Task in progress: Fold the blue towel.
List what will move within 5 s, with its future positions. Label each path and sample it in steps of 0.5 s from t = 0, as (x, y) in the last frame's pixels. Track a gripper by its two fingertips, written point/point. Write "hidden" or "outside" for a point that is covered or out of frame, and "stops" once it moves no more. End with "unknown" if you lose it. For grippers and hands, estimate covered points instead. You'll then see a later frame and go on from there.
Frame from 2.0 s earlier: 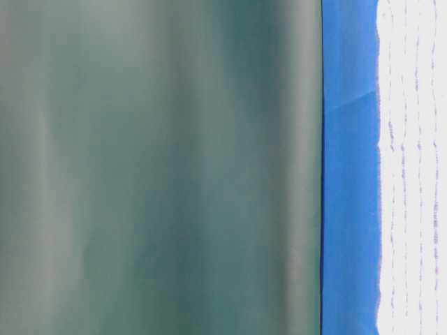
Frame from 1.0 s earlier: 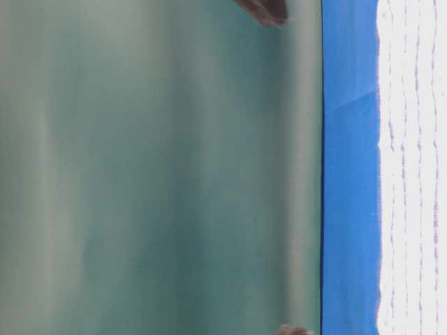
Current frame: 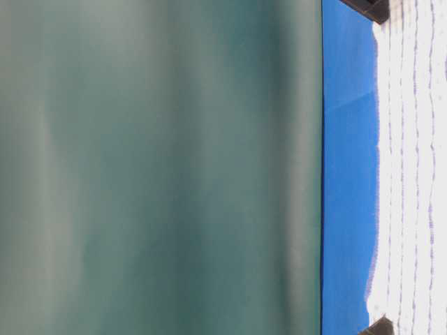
white towel with blue stripes: (413, 169) (413, 169) (405, 169) (412, 179) (421, 192) (431, 211) (436, 257) (443, 203) (444, 188) (444, 188) (444, 184)
right gripper: (384, 22)/(381, 22) (385, 23)/(382, 23) (357, 26)/(354, 26) outside outside outside outside outside outside outside outside
left gripper: (388, 320)/(386, 320) (388, 321)/(386, 320) (367, 326)/(364, 324) outside outside outside outside outside outside outside outside

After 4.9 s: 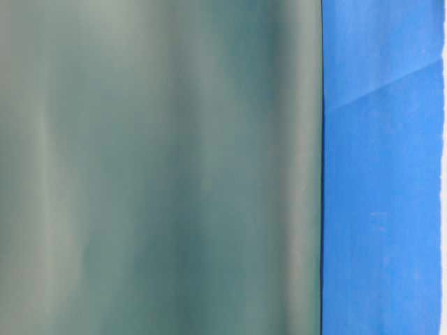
white towel with blue stripes: (444, 188) (444, 168) (431, 169) (418, 170) (404, 172) (383, 177) (363, 186) (363, 116) (365, 59) (378, 69) (392, 122)
right gripper: outside outside outside outside outside (325, 33)/(322, 33) (274, 89)/(271, 89) (262, 105)/(259, 105) (257, 117)/(254, 117) (278, 119)/(275, 119) (297, 150)/(294, 150)
left gripper: outside outside outside outside outside outside (306, 253)/(300, 251) (306, 114)/(299, 113) (314, 0)/(307, 0) (360, 18)/(352, 17) (404, 89)/(396, 86)

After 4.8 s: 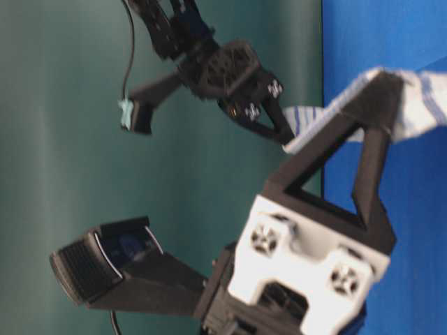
white towel with blue stripes: (391, 112) (393, 138) (395, 164) (402, 173) (402, 173) (402, 173) (402, 173) (402, 173) (402, 173) (400, 173) (389, 173)
right gripper: (291, 142)/(288, 142) (307, 162)/(304, 162) (322, 182)/(319, 181) (279, 175)/(273, 172) (253, 129)/(249, 129) (257, 98)/(253, 99) (303, 114)/(295, 115) (348, 129)/(340, 130) (362, 132)/(356, 132) (359, 129)/(357, 129) (338, 126)/(335, 127)
left gripper: (395, 77)/(387, 74) (418, 107)/(409, 105) (440, 138)/(431, 135) (325, 192)/(316, 189) (278, 221)/(270, 217) (265, 238)/(260, 237) (296, 224)/(293, 233) (342, 212)/(336, 216) (356, 210)/(352, 212) (355, 209)/(352, 209) (327, 206)/(324, 205)

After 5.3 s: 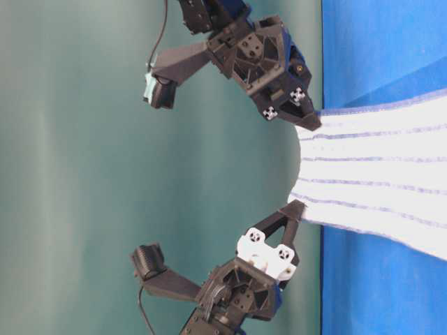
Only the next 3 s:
white towel with blue stripes: (379, 173) (386, 174) (404, 169) (423, 164) (429, 173) (431, 178) (432, 180)
right gripper: (318, 126)/(316, 127) (344, 119)/(341, 120) (393, 100)/(389, 101) (421, 98)/(416, 100) (443, 95)/(437, 96) (445, 98)/(417, 93) (343, 41)/(320, 51)
left gripper: (302, 203)/(298, 202) (329, 222)/(325, 220) (384, 246)/(378, 242) (440, 269)/(431, 265) (446, 270)/(445, 268) (446, 288)/(427, 270) (336, 318)/(322, 309)

